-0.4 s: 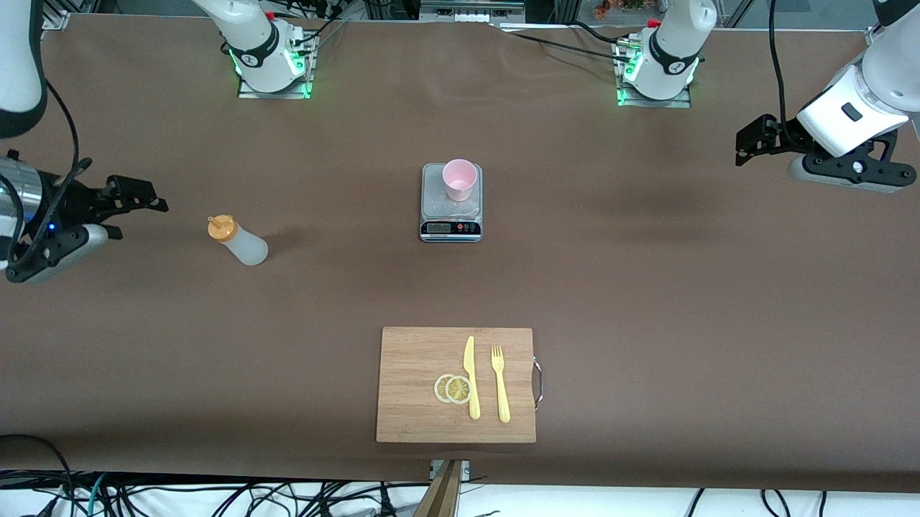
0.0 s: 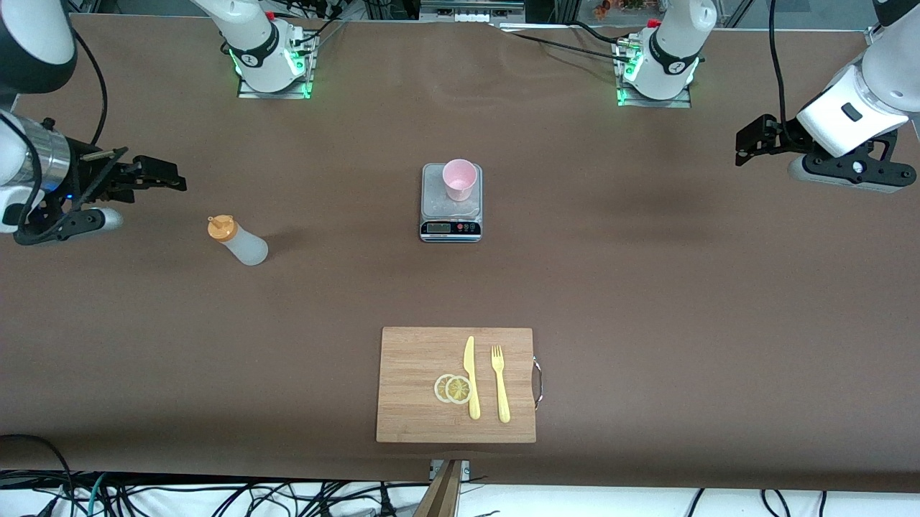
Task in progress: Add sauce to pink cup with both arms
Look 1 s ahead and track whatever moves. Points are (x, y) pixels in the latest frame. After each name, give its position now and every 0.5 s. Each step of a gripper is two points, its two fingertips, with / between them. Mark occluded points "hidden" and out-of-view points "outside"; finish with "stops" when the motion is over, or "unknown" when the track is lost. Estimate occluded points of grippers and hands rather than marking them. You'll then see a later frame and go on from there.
robot's right gripper: (133, 197)/(181, 185) (87, 195)/(143, 190) (65, 188)/(124, 186)

